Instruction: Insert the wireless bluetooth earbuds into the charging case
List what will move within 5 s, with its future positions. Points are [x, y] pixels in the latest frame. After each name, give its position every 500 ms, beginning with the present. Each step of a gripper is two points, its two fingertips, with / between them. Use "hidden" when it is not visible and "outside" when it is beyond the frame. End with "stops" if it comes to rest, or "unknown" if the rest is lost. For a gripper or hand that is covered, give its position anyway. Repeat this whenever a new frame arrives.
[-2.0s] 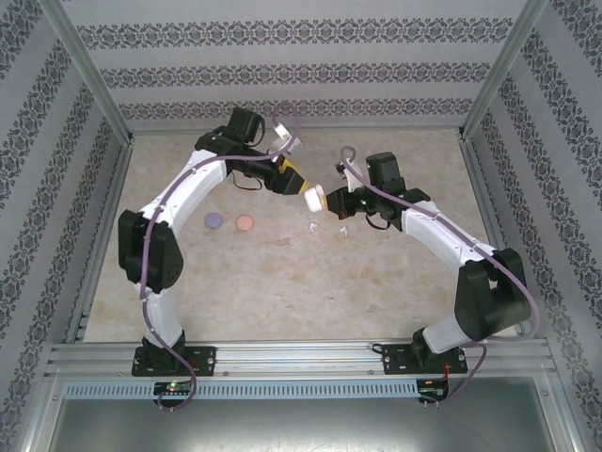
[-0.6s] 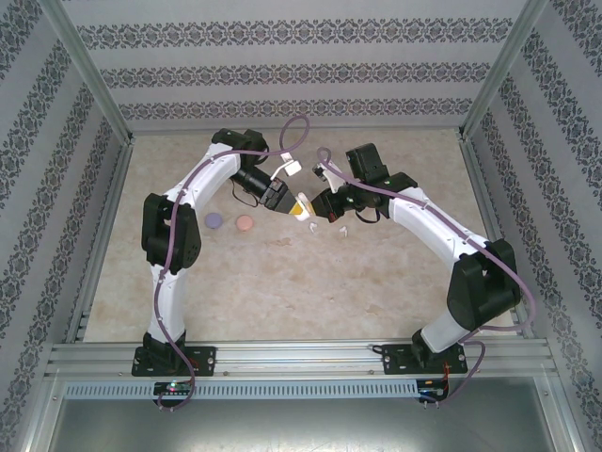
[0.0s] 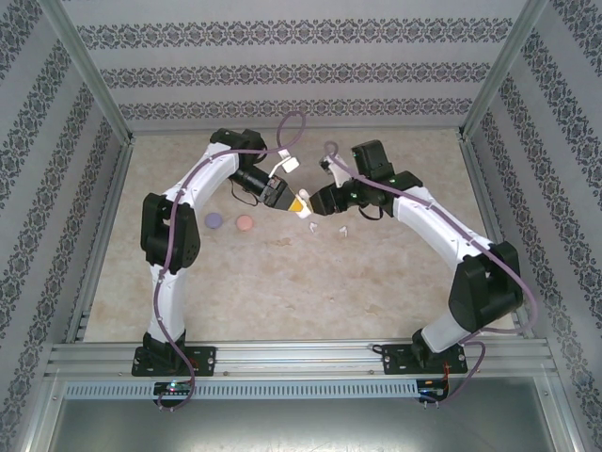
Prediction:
white charging case: [303, 204] [293, 173] [270, 165] [246, 157] [241, 154] [242, 154] [242, 155] [242, 156] [243, 156] [249, 159] [266, 157]
robot's left gripper: [301, 208]/[301, 210] [292, 179]/[294, 182] [264, 170]/[269, 174] [243, 164]/[249, 166] [243, 161]/[249, 163] [244, 160]/[250, 163] [244, 161]/[250, 163] [244, 161]/[250, 164] [246, 162]/[252, 165] [251, 164]/[256, 168] [268, 161]/[273, 167]
robot's right gripper: [309, 204]/[320, 198] [331, 205]/[349, 203] [313, 218]/[333, 220] [306, 222]/[326, 224] [305, 222]/[322, 224] [306, 224]/[322, 226] [307, 223]/[320, 226] [309, 223]/[319, 225] [310, 222]/[317, 224] [312, 188]/[319, 190] [328, 149]/[336, 151]

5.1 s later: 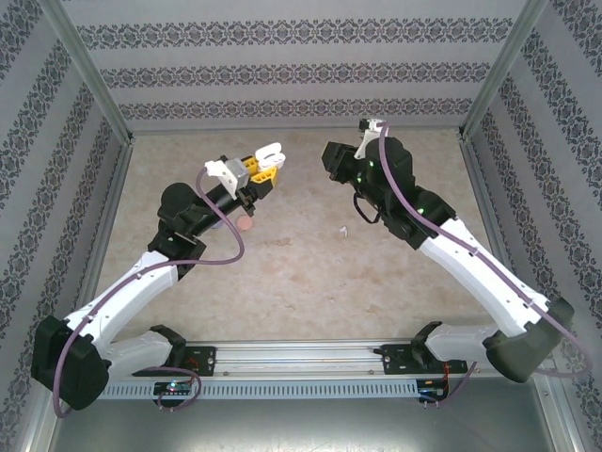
white charging case: [270, 156] [278, 156] [280, 155] [280, 155] [279, 155] [278, 153] [276, 153] [275, 152] [274, 152] [260, 158] [247, 165]
white wireless earbud: hidden hidden hidden hidden hidden hidden hidden hidden [292, 245] [295, 262] [295, 262]
robot's left gripper: [271, 161]/[276, 168] [282, 163]/[288, 169] [280, 160]/[286, 166] [280, 160]/[286, 166] [280, 160]/[286, 166] [278, 158]/[284, 164] [277, 158]/[283, 164] [276, 159]/[282, 164] [275, 158]/[281, 164] [258, 164]/[265, 167] [248, 171]/[255, 174]
robot's right gripper: [328, 147]/[336, 148] [311, 146]/[317, 146] [287, 150]/[293, 148] [278, 151]/[283, 149] [276, 151]/[281, 149] [277, 154]/[281, 153] [275, 155]/[279, 153] [272, 155]/[281, 152] [270, 153]/[282, 150] [306, 204]/[322, 209] [300, 249]/[317, 255]

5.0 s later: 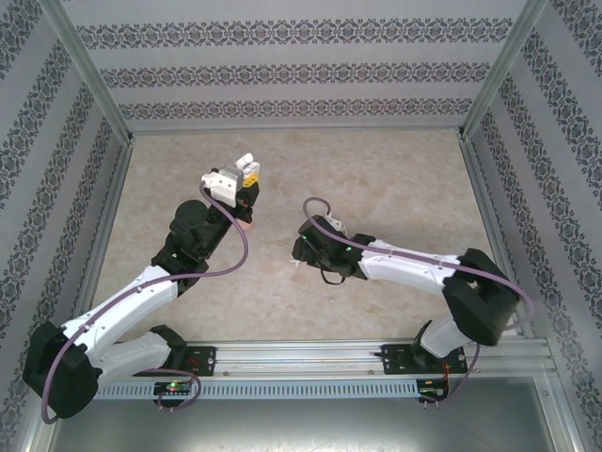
white charging case: [247, 165] [235, 166] [232, 166] [234, 167] [236, 167] [237, 168] stops
robot's left gripper: [248, 171]/[255, 174] [236, 172]/[243, 174] [233, 172]/[240, 174] [235, 173]/[242, 175] [238, 174]/[244, 176] stops
robot's right gripper: [301, 249]/[317, 255] [289, 268]/[305, 273] [272, 262]/[287, 266] [279, 260]/[292, 265] [294, 257]/[308, 262] [311, 247]/[324, 254] [301, 257]/[315, 263] [297, 251]/[310, 257] [293, 241]/[308, 247] [291, 245]/[307, 248] [297, 251]/[312, 252]

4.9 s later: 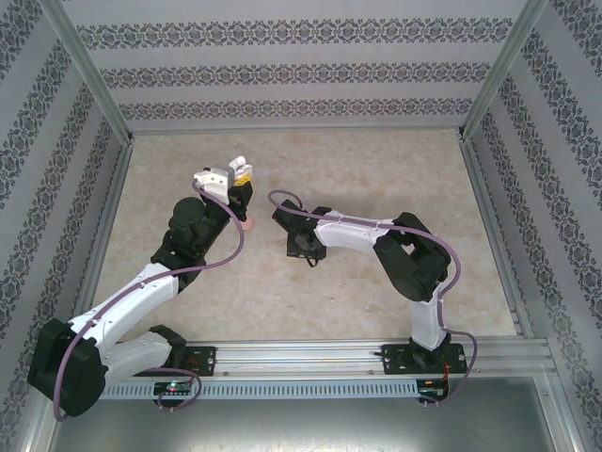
robot's right gripper: [297, 251]/[312, 252] [298, 251]/[312, 252] [295, 249]/[309, 250] [294, 248]/[309, 250] [296, 249]/[308, 250] [297, 251]/[304, 251] [299, 249]/[304, 250] [302, 237]/[307, 238] [304, 247]/[311, 248] [302, 247]/[313, 248] [303, 251]/[314, 252]

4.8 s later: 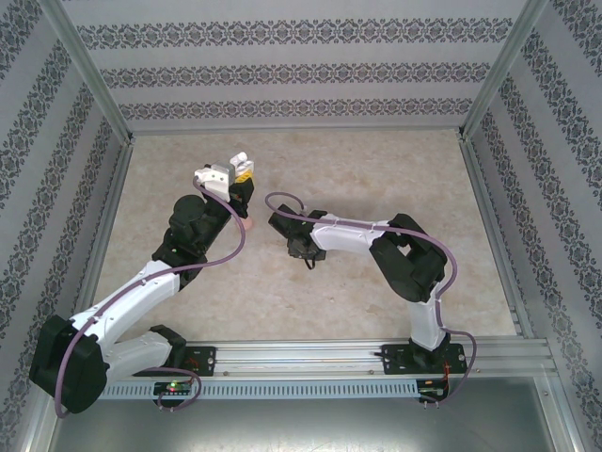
white charging case: [242, 164] [242, 164] [243, 164] [244, 165] [248, 166] [260, 168] [273, 164] [279, 154] [280, 150] stops
robot's left gripper: [243, 170]/[249, 172] [243, 170]/[249, 172] [244, 170]/[250, 173] [245, 171]/[251, 173] [244, 169]/[250, 172] [254, 170]/[260, 174] [274, 171]/[279, 175] [282, 156]/[287, 162] [282, 153]/[288, 158] stops
robot's right gripper: [302, 249]/[314, 251] [303, 250]/[314, 252] [304, 250]/[310, 250] [306, 249]/[312, 249] [302, 213]/[309, 214] [300, 164]/[307, 165] [288, 138]/[295, 138] [277, 135]/[282, 135] [276, 141]/[280, 140] [275, 141]/[279, 141] [271, 145]/[276, 144]

